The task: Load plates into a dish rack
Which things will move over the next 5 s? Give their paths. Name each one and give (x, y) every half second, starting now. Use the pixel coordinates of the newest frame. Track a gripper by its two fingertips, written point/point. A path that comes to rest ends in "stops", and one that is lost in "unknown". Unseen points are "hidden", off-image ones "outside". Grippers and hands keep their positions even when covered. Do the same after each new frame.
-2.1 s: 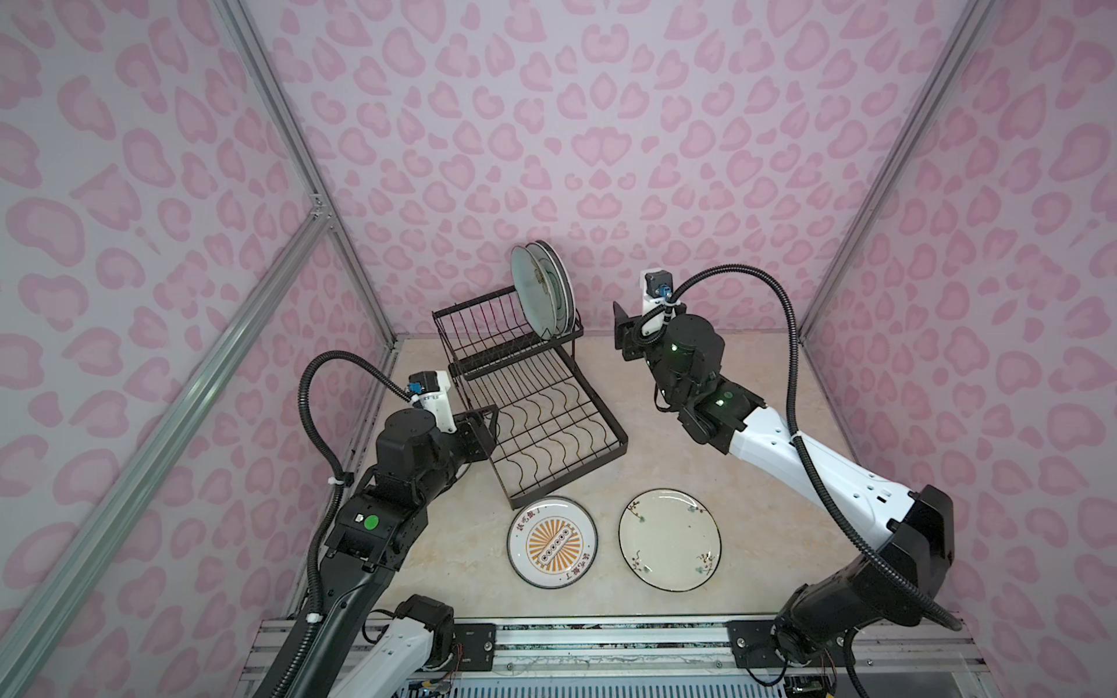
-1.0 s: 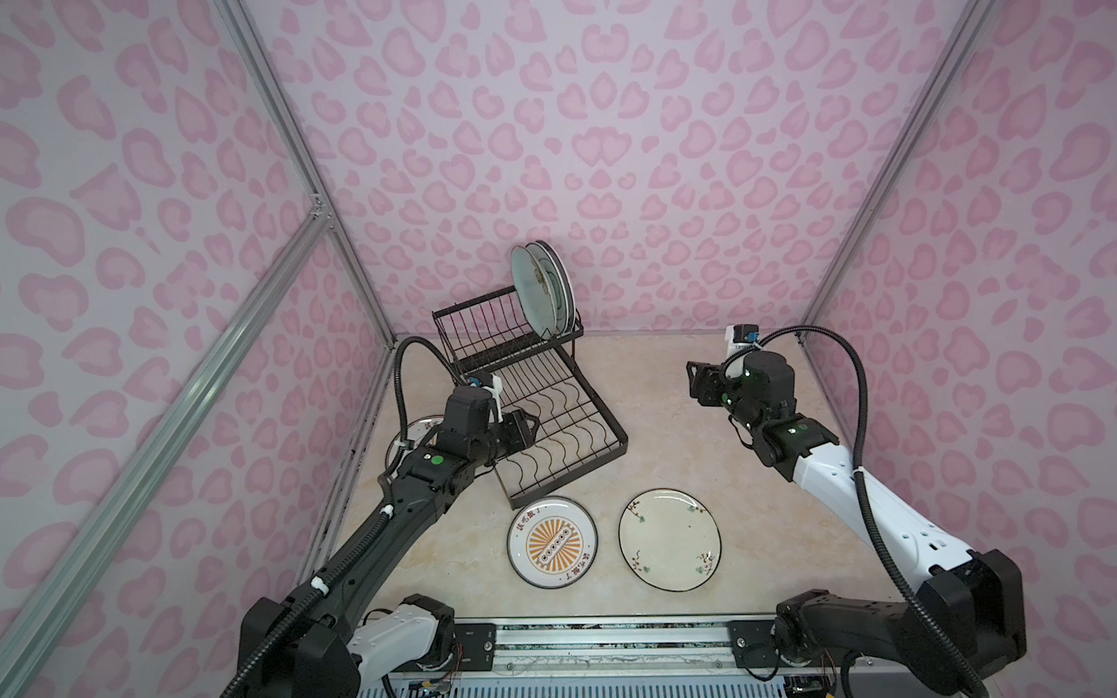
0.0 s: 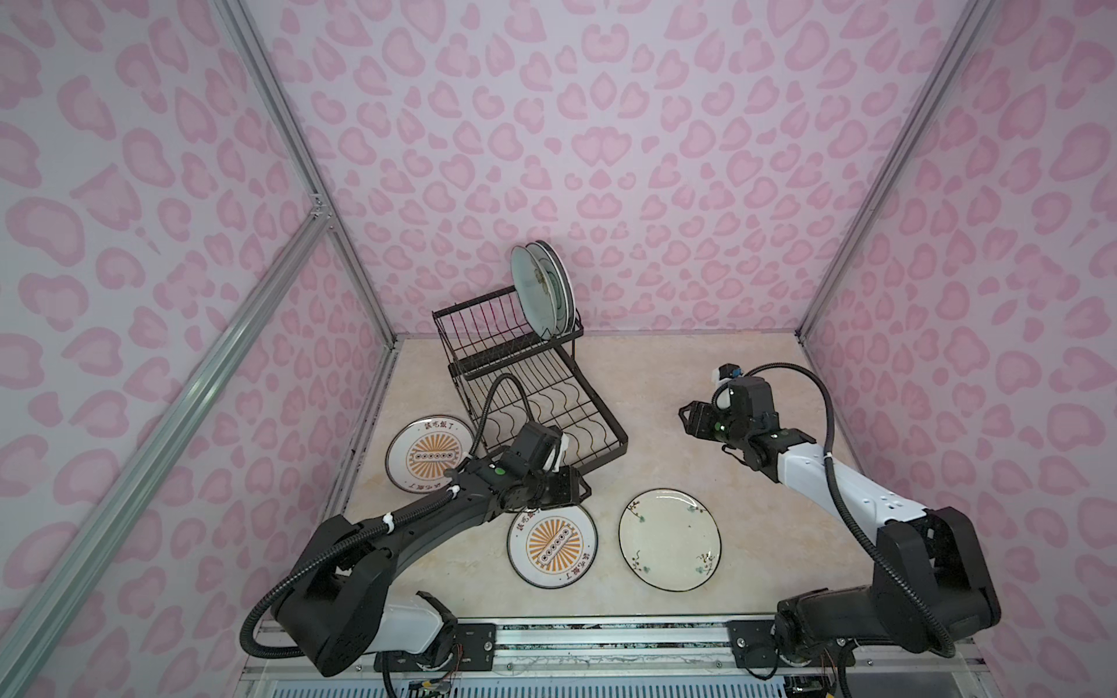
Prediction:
cream floral plate: (668, 539) (668, 539) (668, 539) (668, 539) (670, 539) (681, 535) (689, 510) (692, 491) (695, 482) stops
robot's left gripper: (574, 495)/(591, 493) (606, 514)/(622, 514) (615, 519)/(630, 519) (619, 525)/(631, 525) (624, 526)/(630, 526) (637, 518)/(640, 518) (647, 498)/(650, 498) (654, 468)/(656, 468) (648, 469)/(657, 467) (642, 471)/(656, 469) (650, 477)/(664, 475)
robot's right gripper: (680, 412)/(703, 416) (681, 417)/(702, 422) (684, 418)/(705, 423) (683, 418)/(704, 423) (685, 417)/(706, 423) (697, 423)/(718, 430) (711, 424)/(732, 432) (717, 438)/(737, 448) (727, 451)/(748, 463) (736, 464)/(758, 480) (741, 475)/(761, 492)

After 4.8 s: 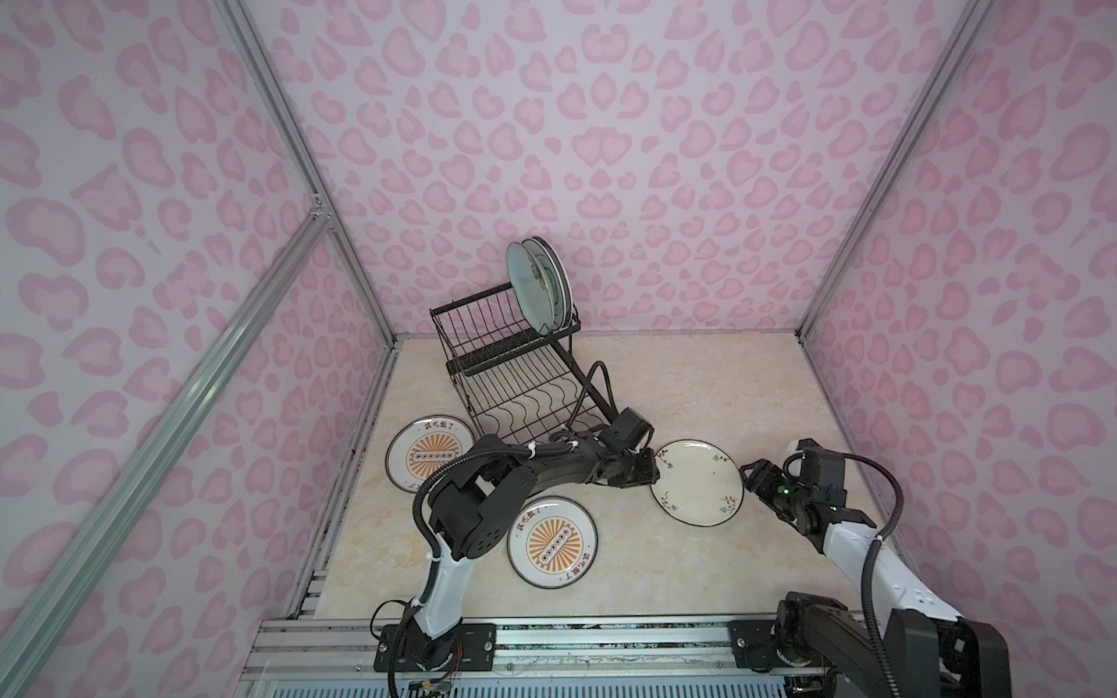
cream floral plate: (696, 482) (696, 482) (702, 482) (708, 477) (697, 472) (693, 467) (694, 465) (697, 461) (698, 457) stops
robot's left gripper: (645, 477)/(660, 475) (654, 480)/(669, 477) (659, 480)/(668, 478) (672, 470)/(673, 469) (659, 459)/(660, 458) (656, 455)/(657, 454) (659, 448)/(661, 447) (659, 449)/(660, 448) (660, 447)/(661, 446) (656, 445)/(657, 445) (651, 449)/(656, 447)
robot's right gripper: (741, 470)/(762, 487) (737, 480)/(755, 497) (732, 479)/(748, 495) (732, 482)/(749, 497) (727, 478)/(742, 494) (723, 476)/(738, 492) (720, 468)/(732, 483) (722, 458)/(732, 471) (710, 461)/(718, 472) (712, 458)/(715, 462) (712, 456)/(713, 458)

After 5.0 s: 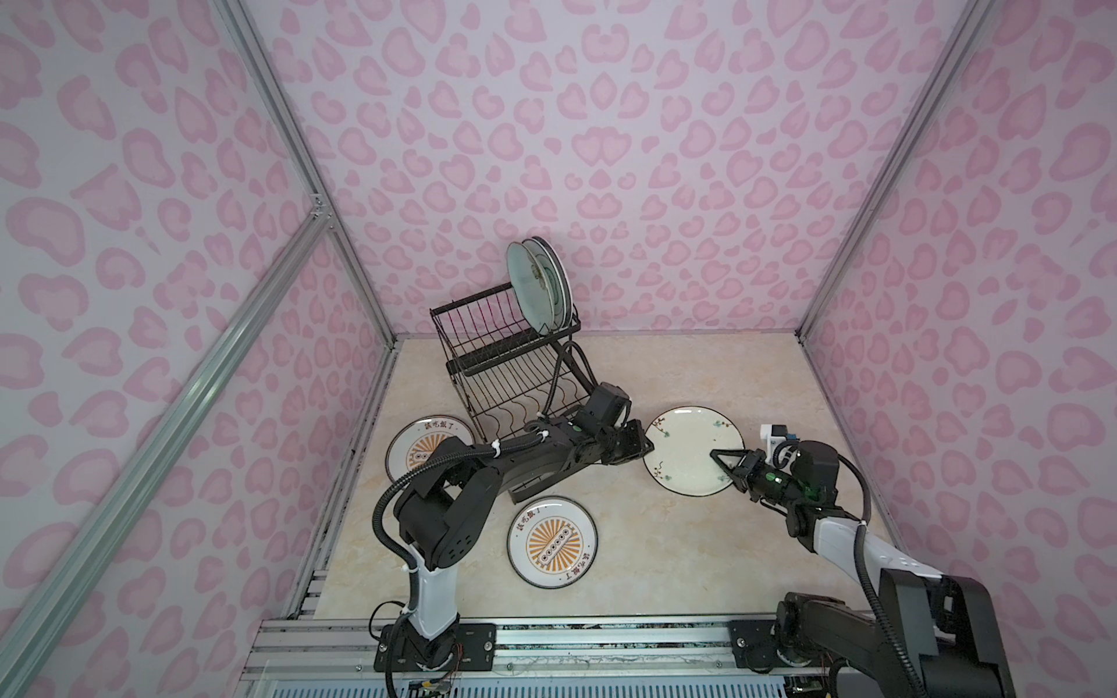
cream floral plate: (693, 450) (694, 452) (691, 444) (682, 421) (640, 359) (583, 305) (558, 296) (534, 287) (510, 277) stops
robot's left gripper: (651, 449)/(656, 447) (648, 450)/(662, 445) (636, 436)/(651, 432) (584, 419)/(601, 415) (498, 425)/(518, 418) (471, 440)/(491, 431) (475, 450)/(494, 441) (477, 455)/(496, 447) stops
robot's right gripper: (712, 456)/(713, 458) (712, 455)/(713, 457) (716, 451)/(718, 453) (703, 420)/(705, 422) (661, 357)/(664, 358) (606, 302)/(609, 302) (559, 256)/(563, 255) (542, 265)/(546, 264) (523, 273)/(528, 271) stops

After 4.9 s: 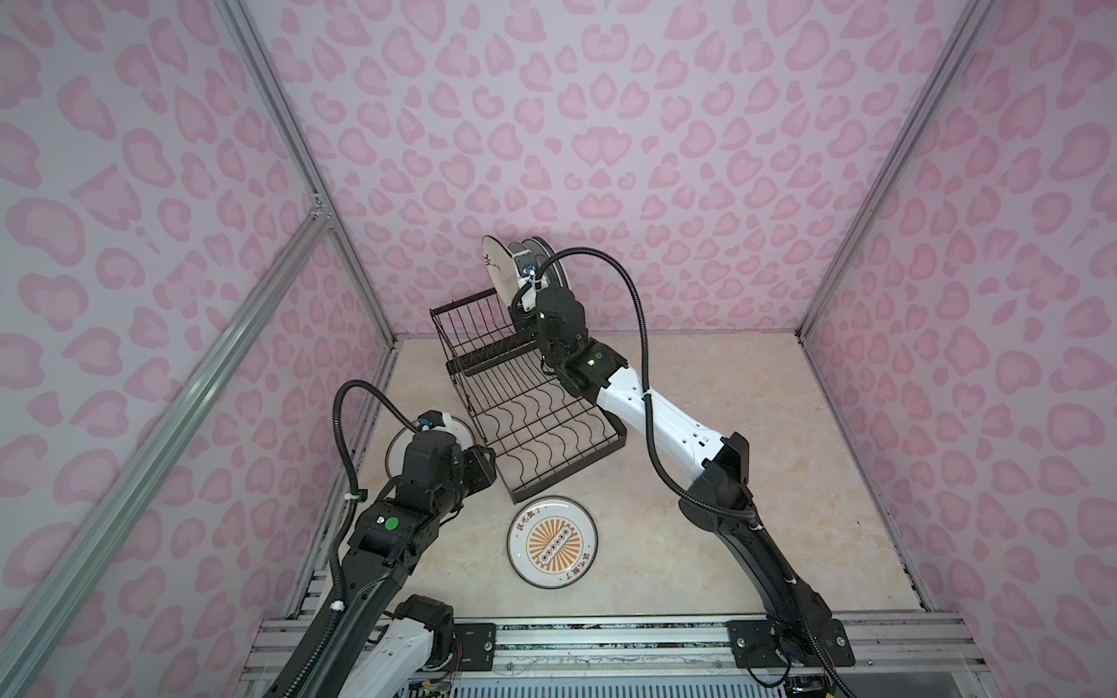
robot's right gripper: (521, 280)/(526, 278) (521, 286)/(526, 285) (519, 293)/(524, 292) (521, 294)/(526, 292) (522, 295)/(526, 293) (521, 295)/(528, 293) (520, 292)/(527, 290) (515, 292)/(531, 287) (512, 288)/(538, 281) (512, 279)/(541, 272) (531, 273)/(562, 264)

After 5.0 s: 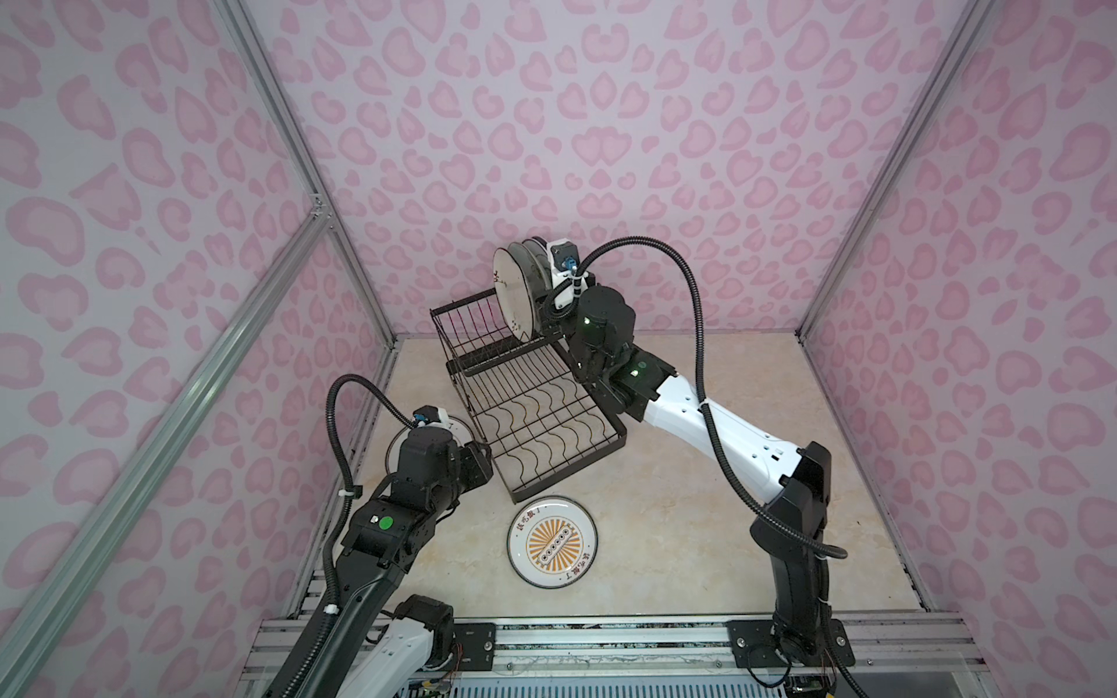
robot's left gripper: (468, 456)/(489, 447) (476, 463)/(496, 454) (477, 493)/(497, 484) (484, 531)/(502, 520) (494, 544)/(512, 533) (505, 545)/(523, 537) (515, 542)/(532, 534) (515, 542)/(533, 535) (520, 538)/(537, 530) stops
robot's right gripper: (535, 274)/(566, 265) (600, 314)/(626, 309) (612, 388)/(631, 386) (615, 414)/(632, 413) (612, 455)/(628, 455) (606, 463)/(620, 464) (619, 477)/(634, 479) (607, 505)/(621, 506) (594, 522)/(608, 523) stops

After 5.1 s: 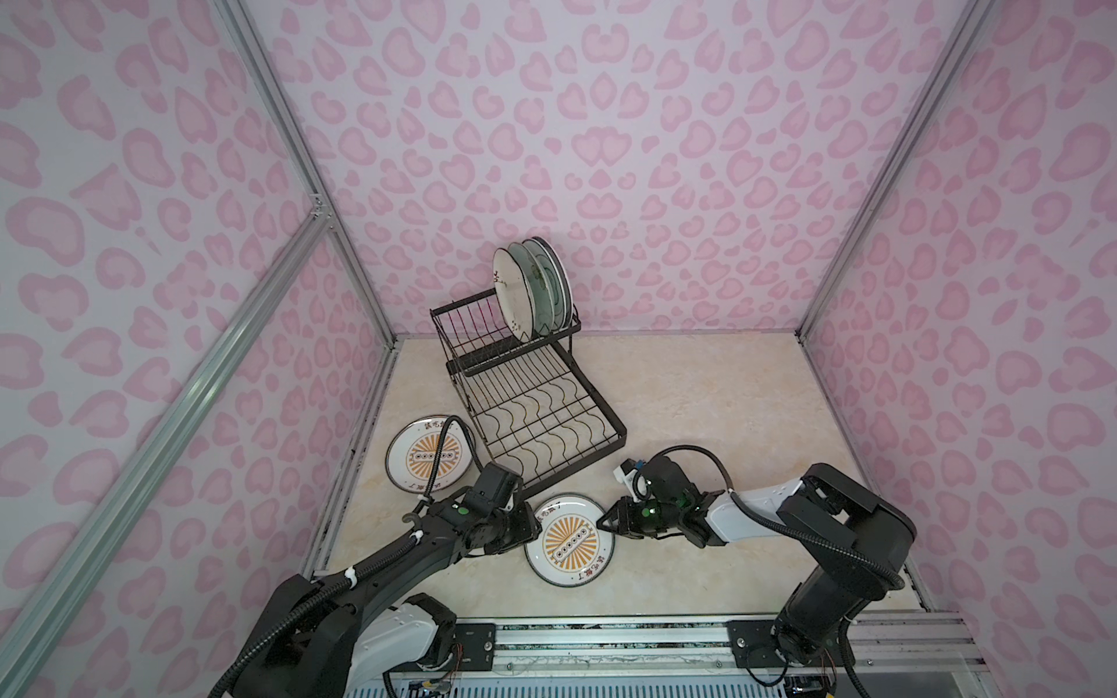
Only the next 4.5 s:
orange sunburst plate: (569, 539) (570, 534) (577, 526) (598, 492) (606, 453) (594, 430) (582, 429) stops
robot's left gripper: (525, 536)/(542, 529) (525, 526)/(542, 519) (523, 515)/(540, 508) (520, 470)/(538, 463) (539, 438)/(556, 434) (549, 439)/(564, 434) (550, 436)/(561, 432) (553, 432)/(556, 430) stops
robot's right gripper: (597, 525)/(602, 527) (600, 523)/(601, 523) (606, 513)/(606, 514) (629, 483)/(629, 483) (641, 440)/(641, 441) (629, 415)/(630, 415) (615, 421)/(615, 421) (610, 418)/(611, 419) stops

